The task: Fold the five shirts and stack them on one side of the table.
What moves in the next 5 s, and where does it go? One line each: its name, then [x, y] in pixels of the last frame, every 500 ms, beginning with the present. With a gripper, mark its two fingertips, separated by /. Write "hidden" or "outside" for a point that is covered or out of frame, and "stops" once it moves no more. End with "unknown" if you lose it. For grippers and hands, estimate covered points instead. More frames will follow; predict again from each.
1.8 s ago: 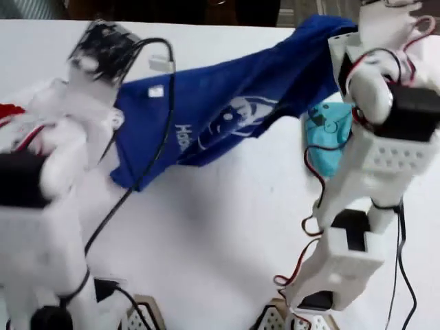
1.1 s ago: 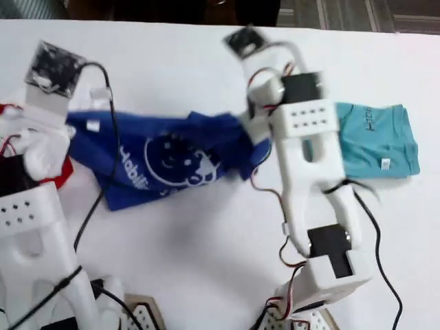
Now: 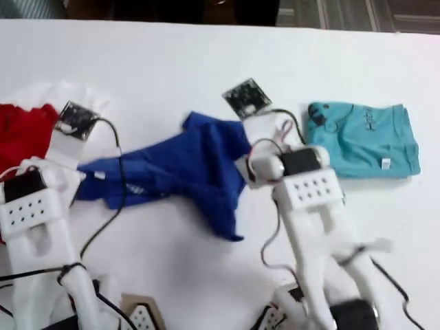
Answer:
dark blue T-shirt: [177, 172] [180, 172] [187, 164] [192, 156] [195, 153] [195, 153] [195, 153] [195, 153] [195, 153] [190, 148] [182, 145]
left gripper: [71, 173]/[76, 175] [72, 173]/[77, 175] [76, 175]/[81, 177] [76, 175]/[81, 177] [74, 173]/[79, 175] [74, 172]/[78, 174] [74, 172]/[78, 174] [74, 172]/[78, 174] [74, 172]/[78, 174] [74, 172]/[78, 174] [74, 145]/[79, 148]
right gripper: [244, 164]/[261, 155] [230, 141]/[244, 136] [242, 113]/[247, 112] [252, 100]/[257, 99] [249, 111]/[261, 108] [244, 136]/[261, 132] [244, 159]/[261, 155] [246, 176]/[261, 172] [254, 184]/[261, 182] [252, 150]/[258, 148] [276, 107]/[282, 105]

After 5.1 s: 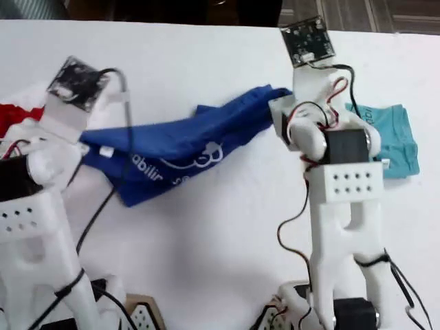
dark blue T-shirt: [181, 144] [194, 169] [208, 194] [221, 210] [220, 194] [220, 209] [220, 225] [220, 229] [220, 226] stops
left gripper: [74, 139]/[79, 141] [45, 143]/[52, 146] [20, 148]/[28, 151] [8, 151]/[17, 154] [0, 144]/[0, 146] [0, 156]/[0, 158] [0, 168]/[0, 170] [0, 168]/[3, 169] [1, 159]/[7, 160] [1, 153]/[10, 154] [1, 158]/[6, 158]
right gripper: [283, 98]/[289, 97] [323, 108]/[331, 106] [364, 122]/[375, 121] [405, 146]/[418, 146] [421, 141]/[432, 141] [426, 164]/[436, 164] [431, 186]/[439, 186] [430, 190]/[438, 190] [424, 181]/[434, 181] [419, 173]/[432, 173] [419, 175]/[432, 175]

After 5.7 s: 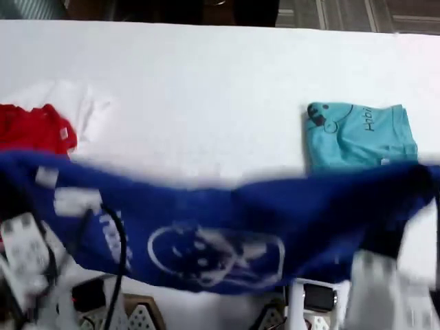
dark blue T-shirt: [214, 227] [210, 164] [212, 150] [213, 144] [214, 150] [214, 155] [214, 160] [214, 164] [215, 168] [216, 174] [216, 177]
left gripper: [0, 164]/[0, 164] [21, 98]/[24, 99] [66, 73]/[70, 74] [100, 62]/[104, 62] [112, 70]/[116, 71] [115, 82]/[120, 83] [115, 99]/[120, 99] [111, 106]/[116, 106] [107, 129]/[112, 130] [103, 157]/[108, 158] [101, 177]/[106, 178]
right gripper: [419, 176]/[432, 176] [377, 78]/[387, 78] [338, 68]/[346, 67] [302, 68]/[308, 68] [282, 83]/[288, 81] [280, 93]/[286, 91] [284, 100]/[289, 99] [288, 103]/[294, 101] [292, 127]/[298, 126] [296, 158]/[301, 156] [297, 180]/[303, 179]

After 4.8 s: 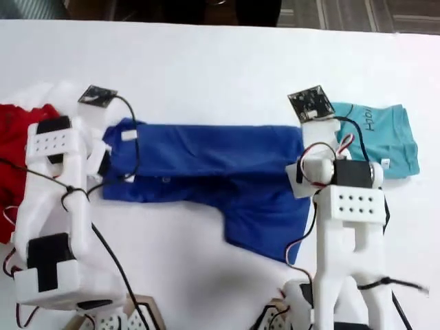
left gripper: [100, 173]/[105, 175] [102, 183]/[106, 184] [103, 192]/[108, 193] [103, 195]/[110, 197] [104, 197]/[113, 199] [104, 199]/[115, 201] [112, 171]/[125, 174] [120, 144]/[134, 146] [119, 134]/[132, 135] [111, 134]/[122, 135] [103, 134]/[111, 135]
right gripper: [298, 176]/[303, 175] [296, 186]/[302, 185] [295, 197]/[300, 195] [292, 204]/[300, 202] [290, 212]/[300, 208] [287, 219]/[300, 214] [275, 190]/[290, 185] [263, 161]/[280, 156] [258, 151]/[276, 147] [258, 155]/[275, 150] [257, 159]/[274, 154]

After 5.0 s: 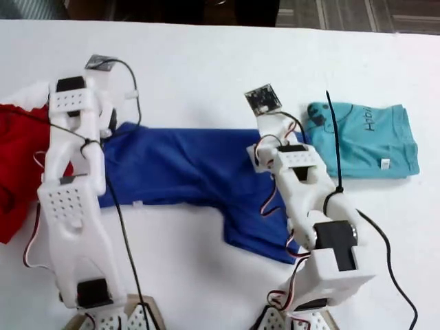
left gripper: [103, 134]/[111, 135] [121, 127]/[127, 128] [122, 122]/[132, 123] [119, 123]/[132, 125] [123, 127]/[135, 128] [130, 129]/[138, 130] [133, 130]/[138, 131] [122, 126]/[128, 127] [111, 122]/[117, 123] [109, 135]/[120, 137] [108, 155]/[125, 158]

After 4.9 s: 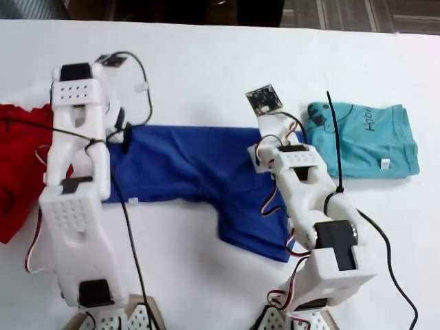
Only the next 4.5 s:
left gripper: [109, 150]/[126, 153] [105, 176]/[122, 182] [103, 172]/[121, 176] [105, 185]/[122, 191] [105, 189]/[122, 195] stops
right gripper: [258, 159]/[275, 154] [270, 153]/[288, 148] [279, 142]/[297, 138] [263, 189]/[280, 182] [249, 244]/[262, 234] [242, 261]/[254, 250] [240, 262]/[252, 250] [241, 258]/[253, 246] [240, 250]/[251, 239] [242, 247]/[250, 240]

